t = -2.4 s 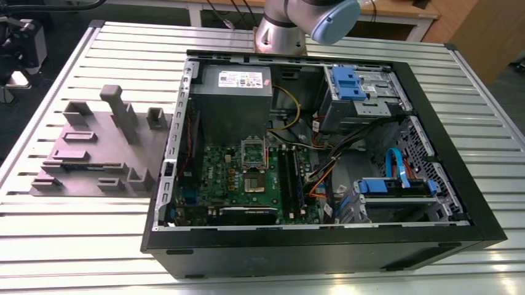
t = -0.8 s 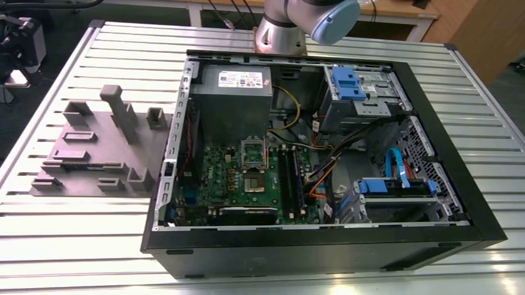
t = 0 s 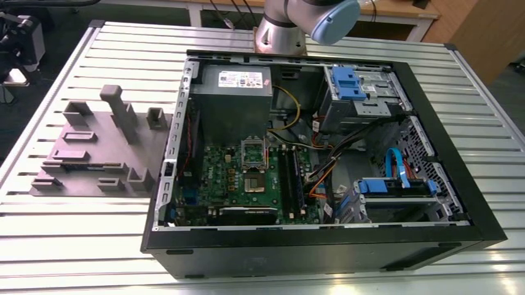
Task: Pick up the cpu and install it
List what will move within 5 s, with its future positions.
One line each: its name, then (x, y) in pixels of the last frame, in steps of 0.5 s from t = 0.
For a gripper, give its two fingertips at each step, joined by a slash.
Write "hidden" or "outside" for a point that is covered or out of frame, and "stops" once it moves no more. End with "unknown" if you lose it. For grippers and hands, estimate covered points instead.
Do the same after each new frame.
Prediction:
gripper: (36, 85)/(9, 83) (35, 84)/(8, 82) (34, 83)/(7, 81) (34, 82)/(6, 80) (33, 81)/(5, 79) (32, 80)/(4, 79) (31, 78)/(3, 77) (29, 76)/(1, 74) (27, 74)/outside (26, 71)/outside (25, 70)/outside

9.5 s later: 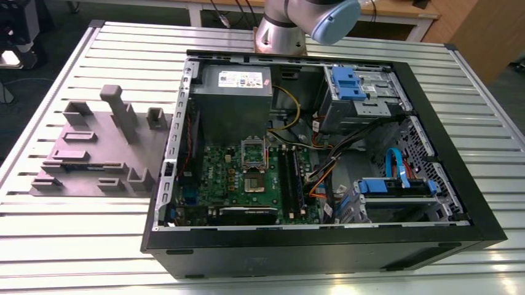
gripper: (30, 68)/(1, 66) (31, 68)/(1, 66) (31, 68)/(1, 66) (32, 68)/(3, 66) (35, 68)/(6, 66) (37, 68)/(8, 66) (39, 68)/(10, 66) (40, 68)/(11, 66) stops

